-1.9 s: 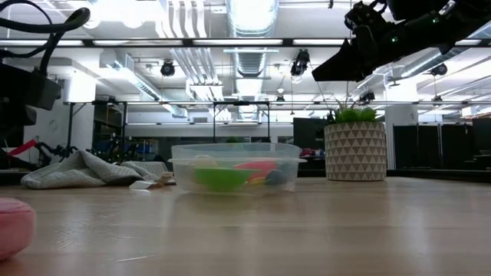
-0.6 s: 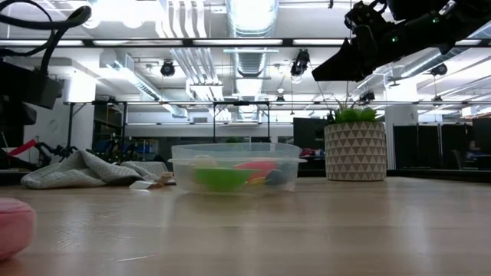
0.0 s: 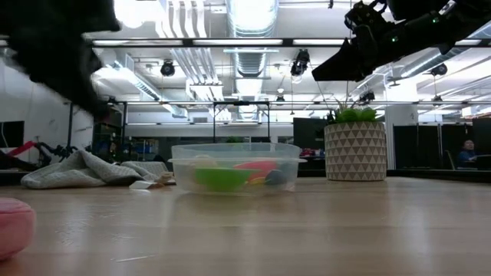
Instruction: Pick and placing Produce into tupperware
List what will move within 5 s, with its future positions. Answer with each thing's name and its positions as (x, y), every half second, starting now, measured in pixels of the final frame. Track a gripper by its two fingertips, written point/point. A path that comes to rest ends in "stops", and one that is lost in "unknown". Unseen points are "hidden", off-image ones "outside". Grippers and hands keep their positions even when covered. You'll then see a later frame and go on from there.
small orange-brown toy produce: (100, 110) (191, 77) (207, 90) (206, 115) (205, 134) (205, 134) (204, 146) (204, 161) (203, 176) stops
robot's left gripper: (104, 115)/(103, 115) (209, 68)/(209, 68) (217, 73)/(217, 73) (220, 113)/(221, 113) (210, 135)/(211, 135) (210, 135)/(211, 135) (211, 133)/(214, 130) (218, 33)/(214, 16) outside outside outside

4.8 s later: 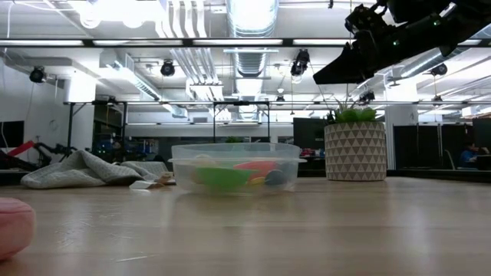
robot's left gripper: outside outside outside outside outside outside outside outside outside outside (35, 176)/outside

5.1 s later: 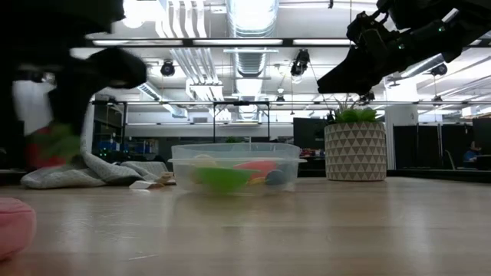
red toy strawberry with green leaves: (51, 147) (121, 142) (191, 138) (234, 135) (235, 138) (237, 152) (239, 165) (240, 170) stops
robot's left gripper: (67, 160)/(31, 165) (183, 127)/(169, 131) (235, 120)/(228, 123) (241, 141)/(232, 144) (242, 139)/(232, 143) (248, 136)/(234, 142) (249, 128)/(236, 139) (250, 122)/(239, 133) (250, 121)/(239, 133) (247, 123)/(236, 134) (250, 99)/(238, 114)

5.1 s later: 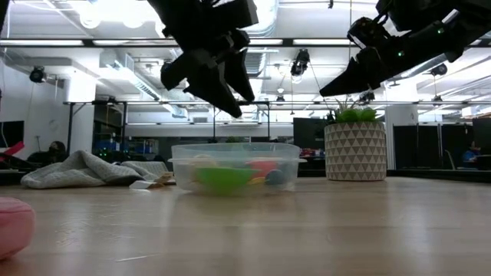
robot's left gripper: (250, 96)/(238, 111) (243, 79)/(232, 94) (241, 19)/(237, 15) (221, 17)/outside (132, 60)/(174, 10) (108, 95)/(180, 28) outside/(36, 75) outside/(60, 155) outside/(31, 188) outside/(3, 240) outside/(8, 257)
robot's right gripper: (319, 93)/(321, 94) (320, 95)/(321, 96) (320, 95)/(321, 96) (321, 96)/(322, 97) (321, 98)/(322, 98) (324, 101)/(324, 102) stops

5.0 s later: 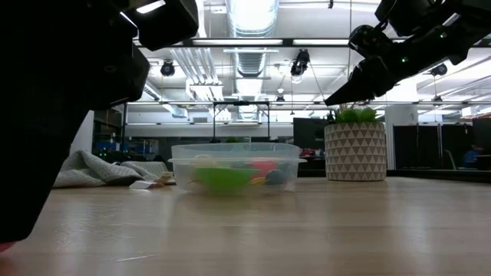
pink plush fruit: (0, 224) (0, 216) (104, 157) (150, 156) (195, 155) (223, 156) (223, 162) (224, 167) stops
robot's left gripper: outside/(8, 257) outside (100, 180)/(105, 178) (197, 121)/(199, 120) (220, 139)/(223, 138) (224, 137)/(228, 135) (242, 79)/(244, 83) (227, 11)/(239, 14) (216, 41)/(229, 46) (226, 52)/(239, 52) (224, 43)/(237, 41)
robot's right gripper: (325, 104)/(325, 104) (325, 104)/(325, 104) (325, 104)/(325, 104) (326, 106)/(326, 106) (334, 120)/(333, 118) (331, 115)/(331, 115) (329, 112)/(330, 114) (327, 108)/(329, 110) (327, 108)/(328, 109) (330, 113)/(330, 113) (330, 113)/(330, 113)

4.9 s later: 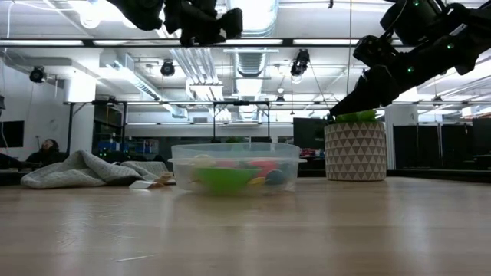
robot's left gripper: (222, 35)/(235, 32) (232, 64)/(246, 65) (224, 102)/(239, 102) (224, 125)/(239, 125) (241, 129)/(253, 130) (231, 126)/(244, 127) (237, 121)/(250, 117) (241, 106)/(250, 95) (241, 110)/(253, 92) (223, 127)/(240, 122) (227, 143)/(245, 140)
robot's right gripper: (330, 113)/(330, 113) (330, 114)/(330, 114) (330, 114)/(330, 114) (330, 114)/(330, 114) (332, 116)/(332, 115) (336, 123)/(335, 121) stops

